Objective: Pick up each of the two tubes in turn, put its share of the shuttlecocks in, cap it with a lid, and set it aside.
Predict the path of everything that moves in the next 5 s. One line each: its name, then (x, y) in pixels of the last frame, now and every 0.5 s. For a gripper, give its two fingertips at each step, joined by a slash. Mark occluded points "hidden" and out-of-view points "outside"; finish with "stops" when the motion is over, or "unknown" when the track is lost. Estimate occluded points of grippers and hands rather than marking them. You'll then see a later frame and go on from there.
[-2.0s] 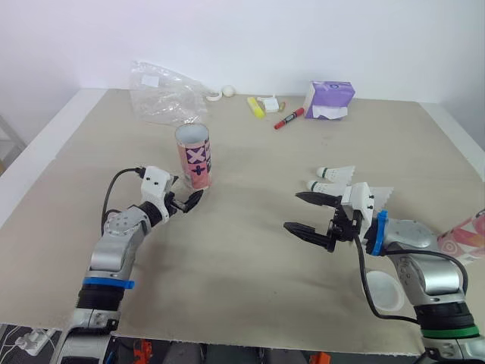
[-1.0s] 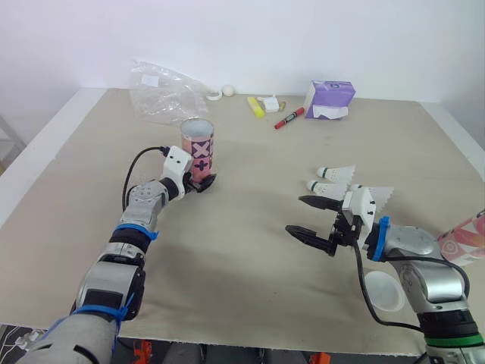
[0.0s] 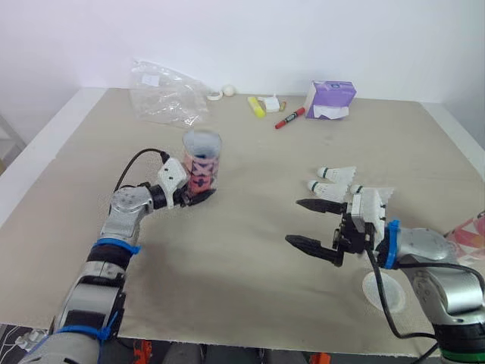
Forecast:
pink tube with purple cross pattern: (202, 164) (247, 213) (253, 218) (260, 223) (262, 223) (262, 223) (262, 221) (263, 217) stops
white shuttlecock: (327, 191) (327, 191) (327, 191) (327, 191) (327, 191) (328, 191) (327, 192) (324, 196) (306, 202) (282, 208) (280, 209)
left gripper: (216, 190)/(196, 176) (234, 243)/(234, 216) (236, 245)/(238, 220) (238, 246)/(242, 223) (239, 246)/(243, 223) (240, 246)/(244, 223) (241, 246)/(244, 222) (243, 245)/(244, 220) stops
right gripper: (285, 237)/(296, 202) (286, 255)/(293, 215) (296, 236)/(309, 204) (306, 218)/(325, 193) (318, 200)/(345, 191) (308, 198)/(332, 194) (310, 194)/(326, 194) (314, 205)/(323, 203) (308, 221)/(311, 209) (324, 217)/(338, 199) (366, 196)/(399, 188)

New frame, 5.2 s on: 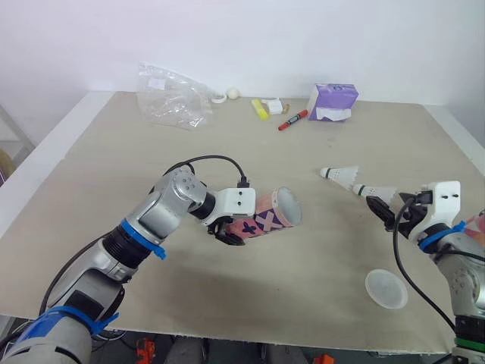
white shuttlecock: (374, 194) (374, 194) (377, 193) (350, 175) (322, 181) (292, 202) (284, 207) stops
white shuttlecock: (339, 176) (339, 176) (339, 176) hidden hidden (339, 176) (339, 176) (339, 176) (339, 176) (341, 176) (342, 164)
right gripper: (366, 197)/(399, 193) (352, 196)/(372, 195) (365, 194)/(370, 193) (342, 186)/(346, 183) (320, 197)/(324, 183) (299, 222)/(303, 189) (327, 197)/(349, 177) (334, 181)/(363, 173) (323, 179)/(347, 176) (323, 176)/(337, 175) (331, 167)/(335, 165)

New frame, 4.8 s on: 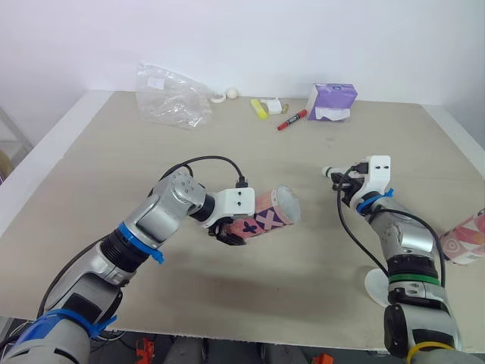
pink tube with purple cross pattern: (265, 213) (266, 213) (267, 213) (268, 213) (268, 213) (267, 213) (266, 212) (266, 212) (273, 212) (281, 217) (279, 228)
white shuttlecock: (343, 175) (342, 147) (305, 202) (288, 206) (287, 206) hidden hidden hidden (285, 203) (287, 205) (284, 218)
left gripper: (246, 243)/(246, 218) (248, 243)/(247, 218) (249, 243)/(249, 218) (250, 243)/(249, 218) (250, 243)/(249, 218) (250, 243)/(249, 218) (248, 242)/(247, 217) (248, 242)/(247, 217) (263, 245)/(261, 217) (284, 253)/(281, 222) (286, 262)/(284, 231)
right gripper: (331, 174)/(336, 174) (330, 155)/(333, 153) (300, 218)/(302, 213) (302, 230)/(304, 194) (306, 200)/(310, 178) (268, 210)/(268, 207) (260, 210)/(260, 207) (283, 199)/(283, 196) (325, 198)/(325, 195) (341, 221)/(342, 218) (357, 246)/(358, 237)

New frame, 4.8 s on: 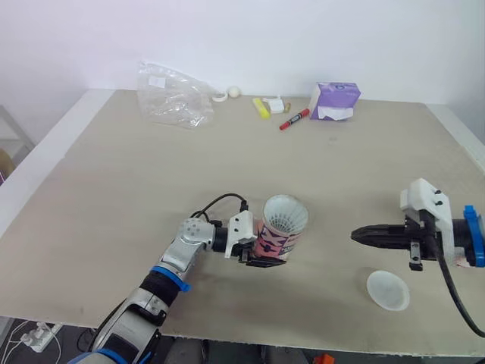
round white plastic lid: (385, 290) (385, 290) (385, 290) (371, 251) (347, 218) (296, 210) (288, 213) stops
right gripper: (351, 237)/(352, 234) (365, 260)/(367, 241) (380, 282)/(383, 249) (365, 238)/(367, 220) (340, 201)/(341, 195) (284, 194)/(284, 189) (276, 198)/(276, 193) (279, 196)/(278, 191) (281, 199)/(280, 193) (283, 198)/(282, 193) (286, 196)/(279, 161)

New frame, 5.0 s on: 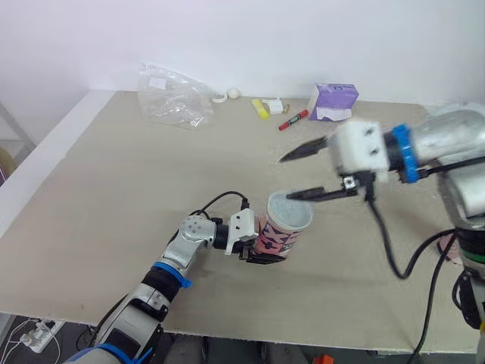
pink tube with purple cross pattern: (283, 227) (280, 226) (277, 226) (278, 226) (280, 225) (278, 224) (277, 225) (270, 223) (279, 220) (421, 199) (428, 206)
round white plastic lid: (290, 210) (287, 208) (282, 209) (283, 209) (285, 209) (283, 207) (283, 209) (271, 205) (280, 201) (449, 175) (458, 184)
left gripper: (286, 259)/(284, 227) (284, 258)/(283, 227) (284, 257)/(282, 226) (284, 257)/(283, 226) (281, 258)/(280, 226) (270, 259)/(271, 224) (247, 256)/(246, 218) (238, 259)/(236, 221) (240, 254)/(235, 215) (254, 252)/(248, 213) (258, 253)/(253, 214)
right gripper: (286, 196)/(279, 161) (278, 203)/(278, 198) (269, 213)/(269, 209) (281, 198)/(281, 193) (300, 201)/(303, 187) (300, 266)/(309, 230) (265, 259)/(284, 229) (244, 250)/(265, 226) (251, 244)/(272, 222) (377, 202)/(413, 199) (387, 209)/(421, 206)

